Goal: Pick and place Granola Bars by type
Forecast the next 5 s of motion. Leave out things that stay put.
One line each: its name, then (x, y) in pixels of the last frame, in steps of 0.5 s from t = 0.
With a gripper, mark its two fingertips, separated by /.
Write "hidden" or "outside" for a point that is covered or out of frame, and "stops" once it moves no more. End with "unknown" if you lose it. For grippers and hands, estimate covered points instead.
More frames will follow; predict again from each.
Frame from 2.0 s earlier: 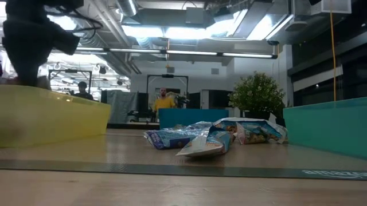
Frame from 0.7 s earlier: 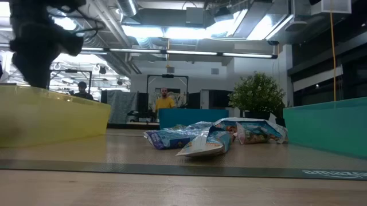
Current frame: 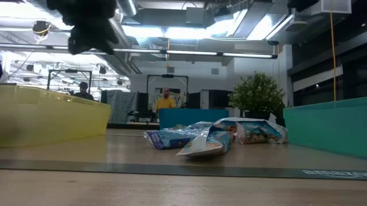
green and red granola bar packet: (257, 126) (257, 126) (257, 126) hidden hidden hidden (220, 57) (219, 27) hidden hidden hidden
white and teal granola bar packet: (252, 130) (252, 130) (252, 130) (252, 130) (254, 130) (250, 129) (236, 128) (231, 128) stops
robot's left gripper: (115, 55)/(117, 46) (123, 56)/(125, 48) (123, 56)/(126, 48) (128, 50)/(130, 43) (128, 50)/(130, 43) (129, 50)/(131, 43) (129, 51)/(131, 44) (147, 23)/(147, 15) outside outside outside
robot's right gripper: outside/(291, 0) (274, 35)/(265, 40) (269, 90)/(256, 91) (269, 128)/(256, 125) (272, 138)/(262, 135) (268, 129)/(265, 128) (237, 74)/(236, 73) (233, 36)/(233, 37) outside outside outside

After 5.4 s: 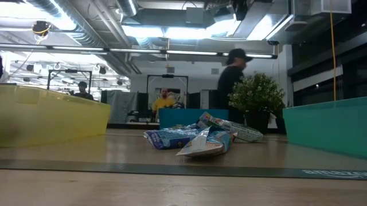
green and red granola bar packet: hidden hidden hidden hidden hidden (101, 8) (38, 24) (31, 44) (45, 71) (58, 96) hidden
robot's left gripper: outside outside outside outside outside outside (62, 11)/(62, 7) (54, 36)/(55, 34) (62, 70)/(64, 68) (74, 97)/(76, 95) (72, 105)/(76, 103)
robot's right gripper: outside outside outside outside outside/(254, 5) outside outside outside outside outside outside

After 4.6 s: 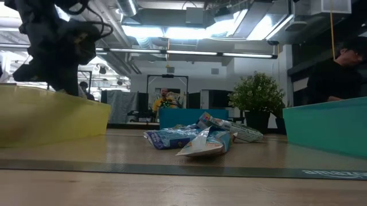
white and teal granola bar packet: (231, 128) (231, 128) (231, 128) (231, 128) (231, 128) (231, 128) (231, 128) (230, 128) (228, 128) (227, 125) (228, 65)
robot's left gripper: (73, 100)/(75, 99) (73, 106)/(77, 104) (66, 106)/(76, 101) (87, 74)/(94, 66) (122, 27)/(125, 19) (123, 23)/(125, 14) (121, 18)/(123, 10) stops
robot's right gripper: outside outside outside outside/(273, 4) (263, 28)/(254, 32) (260, 56)/(244, 62) (256, 97)/(237, 101) (244, 128)/(229, 128) (237, 133)/(227, 130) (234, 131)/(232, 131) (236, 72)/(234, 72)

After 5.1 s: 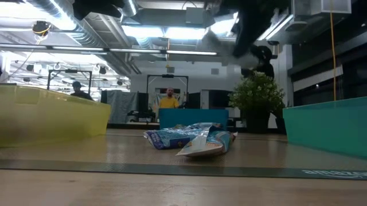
white and teal granola bar packet: (228, 51) (270, 30) (311, 9) (335, 15) (351, 74) hidden hidden hidden hidden hidden hidden
robot's right gripper: (236, 55)/(235, 56) (254, 26)/(254, 28) (316, 5)/(315, 8) (346, 9)/(344, 12) outside outside outside outside (315, 22)/(305, 33) outside/(238, 1) (222, 13)/(210, 19)

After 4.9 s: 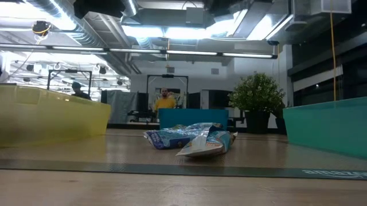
light blue granola bar packet: (178, 129) (178, 129) (178, 129) (178, 129) (177, 129) (173, 128) (171, 110) (182, 62) (203, 46) (252, 14) (303, 5)
robot's right gripper: outside/(212, 5) (211, 36)/(198, 39) (183, 91)/(172, 91) (181, 119)/(168, 116) (182, 133)/(169, 130) (172, 131)/(167, 129) (166, 108)/(164, 108) (185, 60)/(185, 61) (204, 51)/(204, 52) (259, 7)/(258, 9) outside

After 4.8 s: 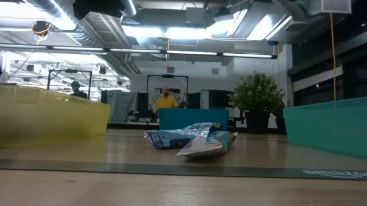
light blue granola bar packet: (292, 9) (318, 0) (345, 29) (353, 47) (363, 63) hidden hidden hidden hidden hidden hidden
robot's right gripper: outside outside (344, 17)/(342, 20) (357, 36)/(356, 39) outside outside outside outside outside (341, 62)/(318, 73) (260, 16)/(247, 25)

